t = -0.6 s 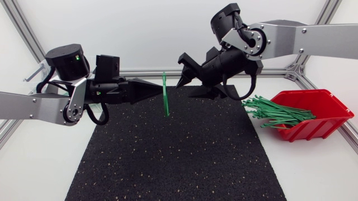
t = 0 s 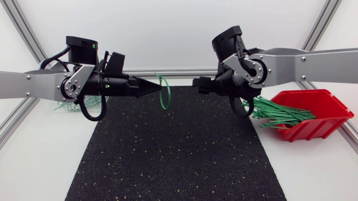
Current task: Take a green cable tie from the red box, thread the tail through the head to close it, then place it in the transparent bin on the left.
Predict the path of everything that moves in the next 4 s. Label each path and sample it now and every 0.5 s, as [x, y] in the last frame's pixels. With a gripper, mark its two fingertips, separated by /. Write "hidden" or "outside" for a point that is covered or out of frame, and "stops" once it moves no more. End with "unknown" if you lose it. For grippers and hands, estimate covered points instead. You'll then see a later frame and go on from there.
looped green cable tie: [164, 93] [107, 53] [75, 44] [86, 80] [88, 85] [91, 89] [93, 92] stops
robot's left gripper: [161, 88]/[161, 88] [116, 55]/[116, 55] [55, 32]/[55, 32] [52, 46]/[75, 50] [35, 26]/[66, 32] [27, 47]/[61, 54] [27, 81]/[62, 88] [27, 97]/[63, 103] [36, 117]/[70, 120]
robot's right gripper: [203, 90]/[220, 92] [219, 80]/[238, 82] [231, 67]/[252, 68] [238, 67]/[261, 68] [272, 55]/[296, 58] [307, 68]/[333, 71] [305, 94]/[331, 97] [291, 115]/[315, 116] [285, 121]/[308, 121]

